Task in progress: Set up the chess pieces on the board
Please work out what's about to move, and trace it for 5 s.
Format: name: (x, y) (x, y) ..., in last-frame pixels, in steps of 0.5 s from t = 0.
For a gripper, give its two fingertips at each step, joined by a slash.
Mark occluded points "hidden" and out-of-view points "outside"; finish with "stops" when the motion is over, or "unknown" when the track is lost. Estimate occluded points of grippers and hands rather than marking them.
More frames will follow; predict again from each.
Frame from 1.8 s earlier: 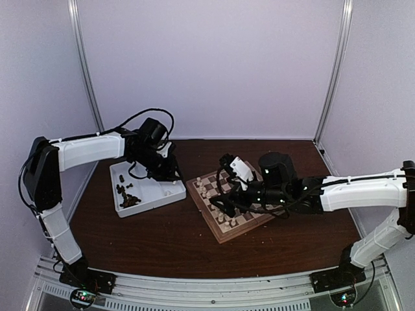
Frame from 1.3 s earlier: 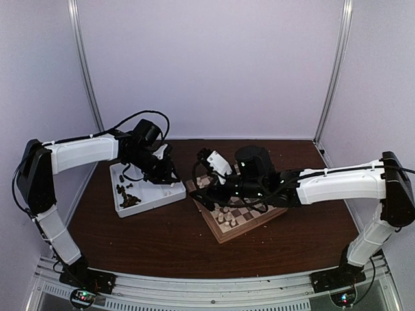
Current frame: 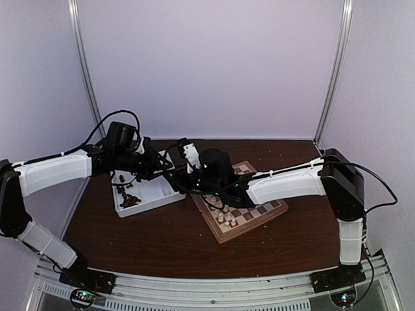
white pawn: hidden hidden hidden hidden hidden hidden hidden hidden (206, 186) (210, 201) (205, 207)
robot's left gripper: (167, 170)/(171, 165) (166, 169)/(170, 164) (165, 168)/(169, 162) (166, 169)/(170, 162) (162, 172)/(169, 161) (151, 171)/(159, 164) (148, 171)/(157, 167) (152, 176)/(160, 175) (169, 189)/(172, 207) (197, 192)/(196, 217) (200, 192)/(198, 215)
robot's right gripper: (165, 173)/(176, 168) (163, 171)/(170, 169) (164, 169)/(168, 169) (167, 169)/(169, 169) (168, 171)/(170, 171) (166, 172)/(168, 172) (166, 176)/(168, 175) (186, 174)/(187, 174) (211, 190)/(212, 189) (214, 203)/(215, 202) (208, 209)/(209, 209)

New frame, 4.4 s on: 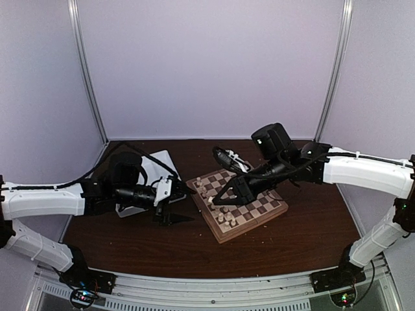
white pawn: (211, 200) (206, 207) (200, 205) (196, 204) (197, 200) (200, 188) (201, 185) (211, 185) (222, 186) (232, 188) (227, 194)
robot's left gripper: (195, 193)/(194, 219) (200, 191)/(198, 215) (201, 196)/(198, 217) (200, 202)/(199, 210) (200, 201)/(200, 206) (201, 188)/(202, 192) (202, 183)/(203, 188) (202, 184)/(203, 188) (201, 179)/(204, 194) (178, 173)/(188, 188) (145, 166)/(165, 173)
robot's right gripper: (214, 202)/(215, 201) (209, 209)/(210, 208) (203, 209)/(204, 208) (199, 206)/(200, 206) (197, 205)/(201, 203) (203, 191)/(210, 190) (206, 181)/(210, 182) (203, 185)/(205, 186) (206, 188)/(207, 188) (235, 188)/(237, 187) (225, 193)/(227, 192)

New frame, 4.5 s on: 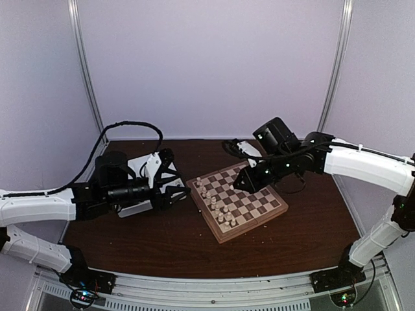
white pawn: (232, 187) (228, 194) (223, 200) (221, 203) stops
robot's left gripper: (181, 175)/(190, 190) (146, 166)/(166, 173) (134, 168)/(155, 173) (134, 170)/(155, 174) (135, 172)/(156, 177) (135, 172)/(157, 178) (136, 173)/(158, 179) (138, 177)/(161, 182) (155, 180)/(171, 178) (163, 191)/(171, 187) (158, 184)/(167, 180)
robot's right gripper: (235, 187)/(237, 186) (226, 193)/(227, 192) (222, 196)/(224, 195) (223, 199)/(224, 198) (222, 200)/(223, 199) (222, 200)/(225, 198) (221, 200)/(226, 197) (223, 194)/(228, 190) (237, 183)/(242, 179) (253, 191)/(258, 187) (255, 190)/(260, 187)

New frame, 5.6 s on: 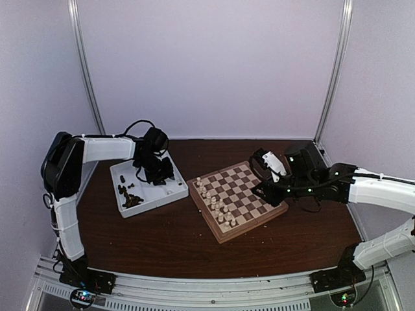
white pawn: (180, 183) (180, 182) (180, 182) (177, 183) (174, 183) (175, 181) hidden hidden hidden (197, 176) hidden
robot's left gripper: (166, 183)/(174, 179) (174, 186)/(181, 181) (177, 185)/(182, 181) (173, 186)/(178, 184) (170, 184)/(177, 183) (172, 182)/(180, 183) (176, 186)/(179, 187) (171, 188)/(174, 188) (177, 179)/(180, 179) (199, 181)/(202, 182) (204, 179)/(206, 181)
robot's right gripper: (252, 191)/(257, 187) (253, 192)/(258, 188) (254, 192)/(259, 188) (254, 192)/(259, 188) (254, 192)/(259, 188) (254, 192)/(259, 188) (253, 191)/(258, 188) (246, 194)/(250, 191) (225, 187)/(229, 185) (211, 177)/(217, 177) (208, 177)/(213, 177)

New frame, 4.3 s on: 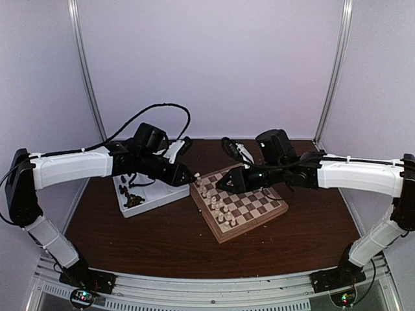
white pawn: (197, 176) hidden hidden hidden hidden (222, 173) (216, 186) (218, 191) (218, 196) stops
robot's left gripper: (192, 179)/(194, 180) (203, 179)/(205, 180) (205, 180)/(207, 182) (206, 180)/(208, 181) (201, 178)/(209, 184) (178, 176)/(195, 185) (159, 178)/(178, 183) (157, 178)/(176, 183) stops
robot's right gripper: (216, 186)/(221, 185) (209, 176)/(214, 176) (207, 176)/(212, 176) (207, 176)/(210, 176) (209, 177)/(211, 177) (225, 170)/(226, 170) (217, 182)/(218, 181) (218, 187)/(219, 186) (218, 191)/(220, 190) stops

